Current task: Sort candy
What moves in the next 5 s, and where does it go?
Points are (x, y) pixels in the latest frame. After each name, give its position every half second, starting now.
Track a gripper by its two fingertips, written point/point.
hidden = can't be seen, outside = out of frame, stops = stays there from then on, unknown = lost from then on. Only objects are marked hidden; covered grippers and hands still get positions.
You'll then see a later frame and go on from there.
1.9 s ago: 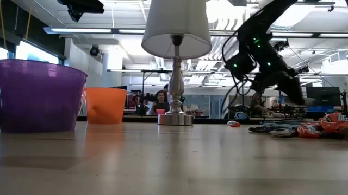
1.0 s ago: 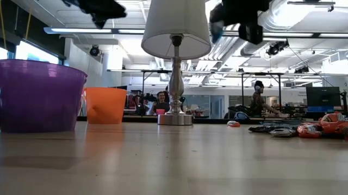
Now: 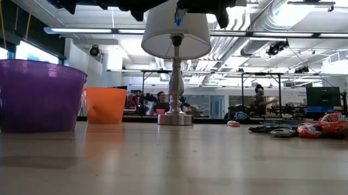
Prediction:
blue and white candy bar: (180, 15) (179, 12) (177, 11) (174, 11) (171, 11) (168, 15) (166, 29) (116, 41) (104, 58) (104, 75) (116, 81)
robot's left gripper: outside outside outside outside outside outside (175, 19)/(175, 19) (120, 40)/(120, 40) (106, 42)/(106, 42) (111, 72)/(111, 72) (110, 73)/(113, 73)
robot's right gripper: (179, 9)/(179, 9) (178, 6)/(178, 6) (174, 4)/(174, 4) outside (168, 1)/(168, 1) (169, 9)/(171, 15) (177, 28)/(181, 34) (206, 38)/(211, 42) (207, 45)/(212, 48) (211, 50)/(216, 52) (216, 55)/(221, 57)

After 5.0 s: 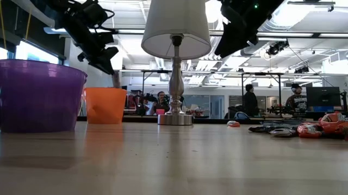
small orange wrapped candy: (233, 124) (233, 124) (233, 124) (233, 124) (233, 124) (233, 124) (233, 122) (232, 120) (231, 118) (218, 87) (202, 50)
robot's left gripper: (110, 73)/(113, 73) (132, 55)/(133, 51) (140, 30)/(139, 24) (139, 27)/(137, 21) (136, 33)/(134, 27) (136, 33)/(133, 28) (136, 33)/(133, 28) (135, 34)/(133, 29) (130, 47)/(128, 42) (128, 57)/(128, 54) (140, 41)/(140, 37)
robot's right gripper: (216, 55)/(221, 57) (232, 71)/(237, 73) (228, 93)/(231, 94) (231, 107)/(238, 107) (227, 103)/(236, 105) (230, 124)/(239, 126) (228, 126)/(237, 128) (234, 128)/(235, 128) (236, 125)/(236, 125) (223, 96)/(223, 96) (190, 38)/(190, 38)

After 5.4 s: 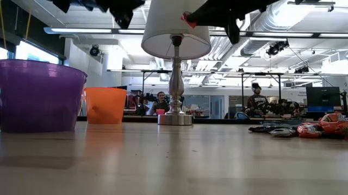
small orange wrapped candy: (189, 19) (179, 10) (178, 3) (173, 12) (172, 12) (171, 12) (170, 12) (168, 14) (166, 17) hidden hidden
robot's left gripper: (144, 2)/outside outside (166, 0)/outside (167, 2)/outside (168, 11)/(165, 3) (171, 14)/(169, 5) (171, 16)/(169, 7) (170, 15)/(169, 12) (169, 18)/(169, 17) (147, 24)/(147, 24) outside
robot's right gripper: (189, 22)/(189, 22) (177, 10)/(177, 10) outside (172, 18)/(172, 18) (171, 15)/(171, 15) (173, 19)/(173, 19) (167, 16)/(167, 16) (165, 16)/(165, 16) (164, 18)/(169, 22) (187, 14)/(192, 24) (220, 22)/(223, 36)

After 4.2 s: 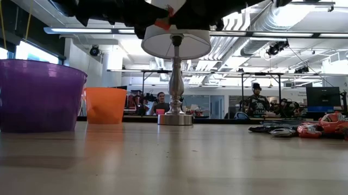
robot's left gripper: (168, 17)/(168, 17) (112, 16)/(112, 15) outside outside outside outside outside outside outside outside outside
robot's right gripper: (169, 22)/(176, 26) (201, 17)/(205, 30) (224, 36)/(228, 47) (266, 60)/(270, 68) (301, 73)/(302, 82) (312, 90)/(313, 98) (312, 90)/(313, 97) (313, 91)/(313, 98) (311, 88)/(312, 96) (335, 103)/(334, 111) (310, 94)/(314, 103)

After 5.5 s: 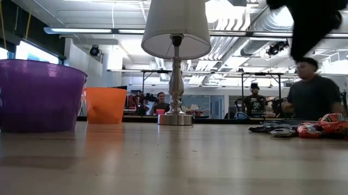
red-orange candy packet: (345, 128) (345, 128) (345, 128) (345, 128) (345, 128) (340, 120) (326, 96) hidden hidden hidden hidden
robot's right gripper: (292, 59)/(297, 63) (330, 73)/(336, 71) outside outside outside outside (285, 55)/(285, 55) outside outside outside outside

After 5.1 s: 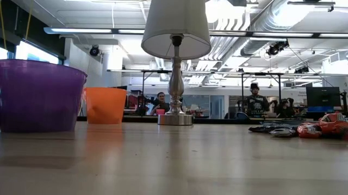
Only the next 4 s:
robot's right gripper: outside outside outside outside (206, 8)/(211, 20) (233, 32)/(237, 40) (238, 37)/(244, 44) stops

